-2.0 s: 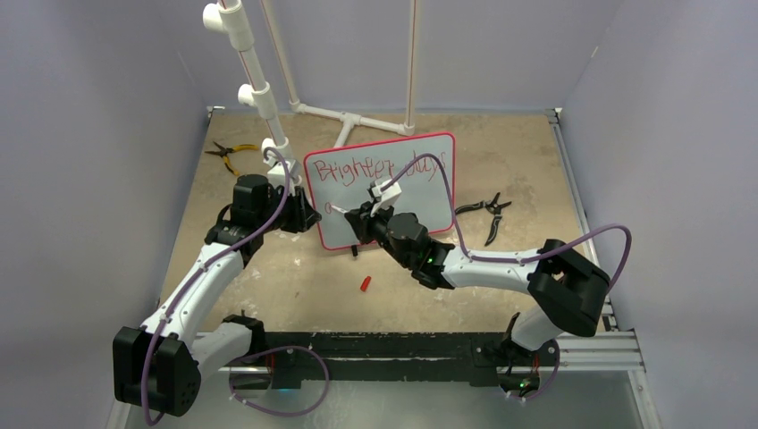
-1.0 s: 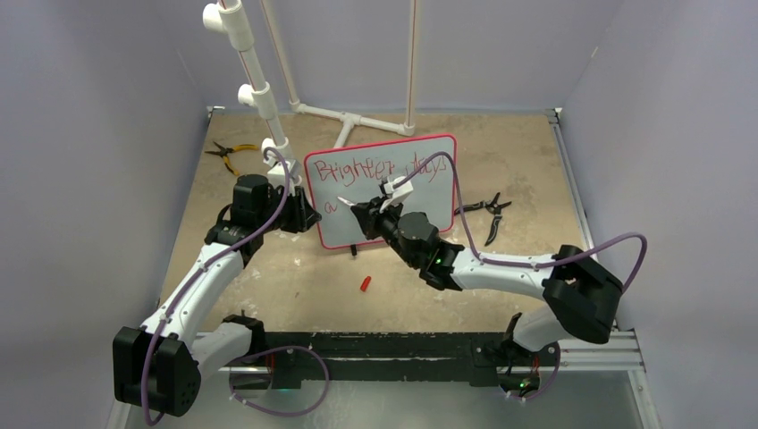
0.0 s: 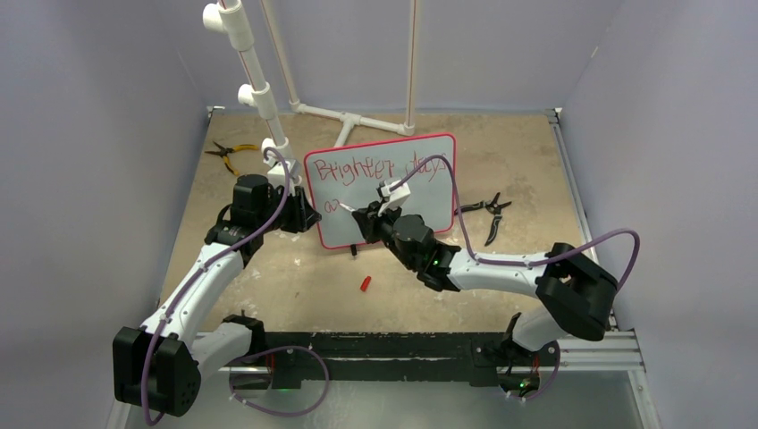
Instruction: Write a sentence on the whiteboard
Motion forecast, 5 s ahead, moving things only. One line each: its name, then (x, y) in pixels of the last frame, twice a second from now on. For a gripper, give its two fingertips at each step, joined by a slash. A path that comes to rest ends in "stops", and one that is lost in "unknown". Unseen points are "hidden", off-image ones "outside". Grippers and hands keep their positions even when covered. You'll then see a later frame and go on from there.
white marker with red tip: (354, 213) (355, 215) (358, 213) (362, 208) (362, 211) (364, 214) (368, 211) (365, 214) (363, 220) (368, 223) (375, 214)
robot's right gripper: (355, 210)/(357, 209) (356, 212)/(358, 211) (356, 209)/(358, 209) (362, 204)/(365, 203) (364, 209)/(366, 208) (363, 211)/(366, 211) (370, 208)/(372, 207) (362, 210)/(364, 209) (363, 217)/(365, 216) (367, 219)/(370, 219) (375, 213)/(377, 213)

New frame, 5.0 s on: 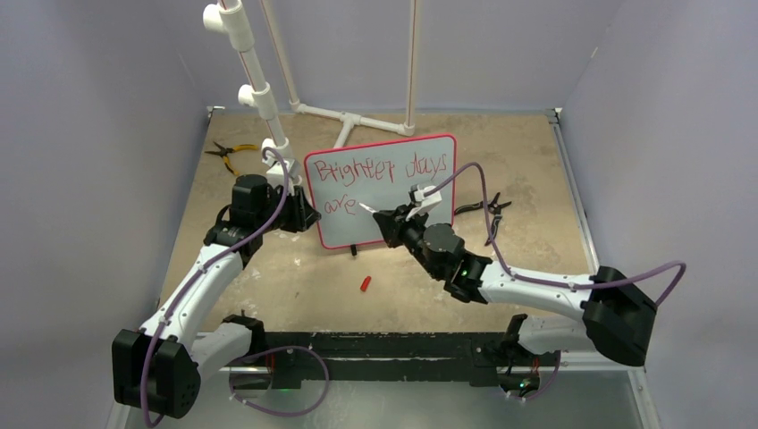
white marker with red tip: (375, 213) (390, 200) (391, 207) (391, 221) (393, 215) stops
robot's right gripper: (376, 211)/(378, 211) (391, 197)/(393, 197) (391, 204)/(394, 203) (391, 218)/(393, 218) (393, 211)/(396, 210) stops

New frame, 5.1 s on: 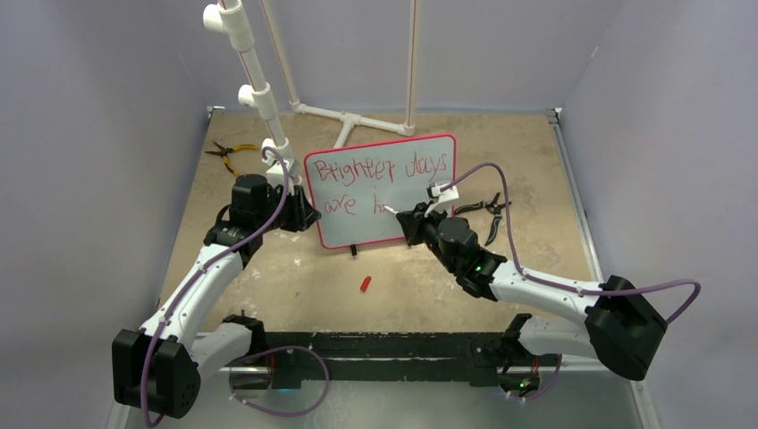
white marker with red tip: (398, 216) (400, 220) (403, 215) (406, 210) (402, 210) (406, 213) (406, 220) (409, 215) (413, 210) (413, 213) (414, 216)
robot's right gripper: (399, 212)/(401, 212) (401, 217)/(403, 216) (406, 213)/(408, 213) (407, 207)/(409, 206) (405, 206)/(407, 205) (407, 210)/(410, 210) (407, 217)/(410, 216) (408, 213)/(410, 213) (414, 205)/(416, 205) (412, 212)/(414, 211) (416, 213)/(419, 213)

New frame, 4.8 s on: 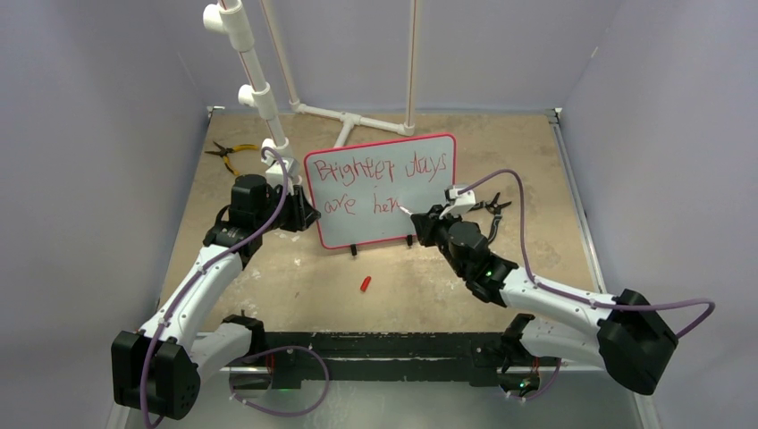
white marker with red tip: (413, 217) (416, 215) (411, 213) (415, 215) (418, 216) (421, 218) (422, 219) (427, 217) (403, 237) (394, 272) (393, 261)
robot's left gripper: (313, 212)/(319, 214) (313, 212)/(319, 214) (313, 212)/(319, 214) (313, 212)/(319, 214) (313, 212)/(319, 214) (313, 212)/(319, 213) (313, 213)/(319, 214) (312, 214)/(320, 215) (342, 227)/(350, 233) (379, 278)/(383, 292) (384, 284)/(385, 286)
robot's right gripper: (414, 214)/(416, 213) (417, 211)/(419, 211) (412, 210)/(414, 210) (411, 214)/(414, 214) (417, 217)/(419, 217) (423, 213)/(425, 213) (423, 217)/(425, 217) (428, 215)/(430, 215) (405, 233)/(407, 231) (387, 275)/(388, 273) (383, 281)/(388, 264)

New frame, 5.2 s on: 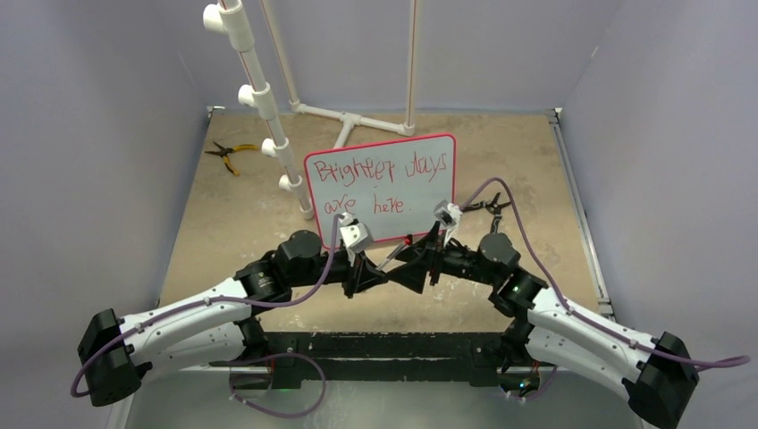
white marker with red tip: (393, 255) (398, 252) (406, 246) (414, 242) (419, 243) (420, 246) (415, 256) (407, 268) stops
robot's left gripper: (387, 276)/(388, 278) (395, 274)/(396, 276) (380, 263)/(391, 274) (358, 277)/(371, 284) (361, 280)/(371, 287) (370, 282)/(372, 284) (373, 291)/(375, 293) (383, 299)/(384, 301) stops
robot's right gripper: (386, 273)/(394, 255) (387, 254)/(390, 247) (397, 238)/(398, 237) (412, 233)/(412, 233) (417, 231)/(418, 231) (419, 235)/(420, 235) (412, 248)/(413, 248) (406, 259)/(407, 259) stops

